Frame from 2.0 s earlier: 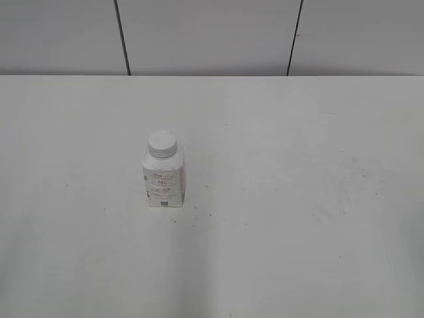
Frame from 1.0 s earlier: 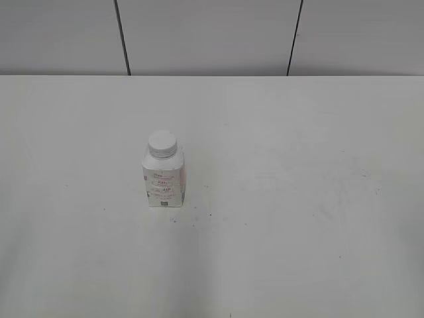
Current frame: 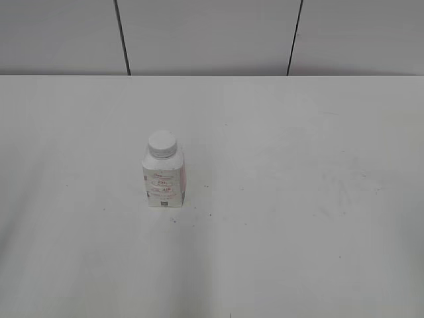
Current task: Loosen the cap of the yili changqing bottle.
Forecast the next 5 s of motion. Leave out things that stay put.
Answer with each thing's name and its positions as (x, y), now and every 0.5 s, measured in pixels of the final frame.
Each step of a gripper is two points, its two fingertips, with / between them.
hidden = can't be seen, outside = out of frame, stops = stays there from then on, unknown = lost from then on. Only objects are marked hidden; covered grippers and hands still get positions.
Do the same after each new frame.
robot's left gripper: outside outside outside outside outside (41, 121)/(66, 131) (76, 130)/(88, 144) (101, 150)/(111, 169) (128, 158)/(135, 178) (132, 165)/(139, 183) (157, 169)/(164, 189)

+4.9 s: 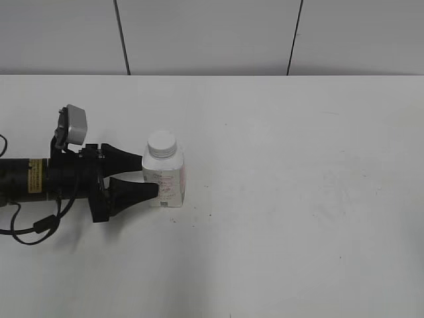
white yogurt bottle: (164, 176) (165, 172) (168, 176) (170, 180) (172, 189) (174, 194) stops
white bottle cap: (162, 142) (163, 137) (166, 142) (168, 147) (170, 156) (172, 162) stops
robot's left gripper: (152, 168)/(159, 188) (161, 161)/(168, 182) (173, 165)/(179, 187) (174, 170)/(178, 187) (177, 179)/(179, 197) (178, 187)/(179, 205) stops
robot's right gripper: outside outside outside outside outside outside outside (390, 145)/outside (295, 136)/(330, 128) (207, 138)/(240, 125) (149, 155)/(184, 141)

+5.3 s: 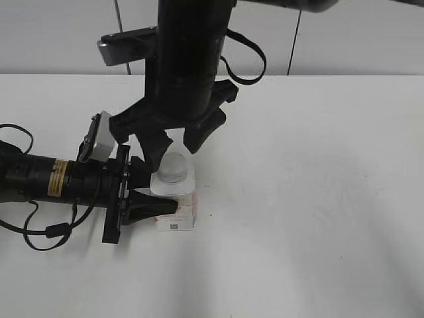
white bottle cap: (172, 166) (172, 166) (172, 166) (172, 166) (172, 166) (172, 166) (173, 166) (173, 166) (173, 166) (170, 154) (167, 131)
robot's right gripper: (152, 167)/(187, 151) (158, 169)/(195, 150) (151, 172)/(187, 154) (158, 185)/(193, 167) (154, 176)/(187, 160) (159, 173)/(188, 159) (160, 175)/(185, 162) (169, 179)/(175, 157) (175, 179)/(170, 156) (172, 166)/(166, 143) (165, 141)/(166, 117)

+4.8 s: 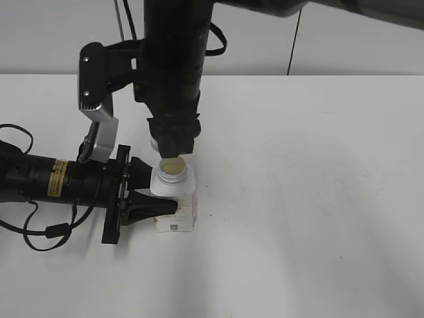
white yogurt bottle: (174, 197) (174, 197) (174, 197) (174, 190) (173, 173) (171, 169) (171, 171) stops
white bottle cap: (166, 140) (167, 121) (184, 101) (231, 85) (281, 105) (292, 156) (278, 172) (272, 177) stops
robot's left gripper: (178, 189)/(178, 207) (178, 190)/(178, 207) (178, 190)/(178, 207) (179, 186)/(179, 203) (175, 163)/(180, 176) (174, 161)/(178, 175) (174, 164)/(179, 179) (175, 166)/(179, 181) (158, 159)/(163, 185) (108, 135)/(117, 159) (28, 70)/(57, 80)
robot's right gripper: (170, 154)/(164, 131) (156, 127)/(174, 108) (154, 112)/(183, 106) (215, 83)/(241, 82) (269, 112)/(293, 109) (280, 163)/(303, 158) (265, 174)/(286, 171) (256, 173)/(290, 169) (257, 150)/(291, 146) (272, 101)/(309, 95) (318, 55)/(358, 38)

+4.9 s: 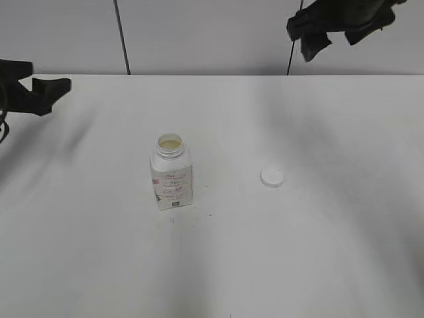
robot's left gripper: (44, 69)/(70, 82) outside/(15, 125) outside outside outside outside outside outside outside stops
robot's right gripper: (308, 60)/(348, 44) (359, 53)/(401, 28) (381, 58)/outside (414, 26)/outside outside outside outside outside outside stops

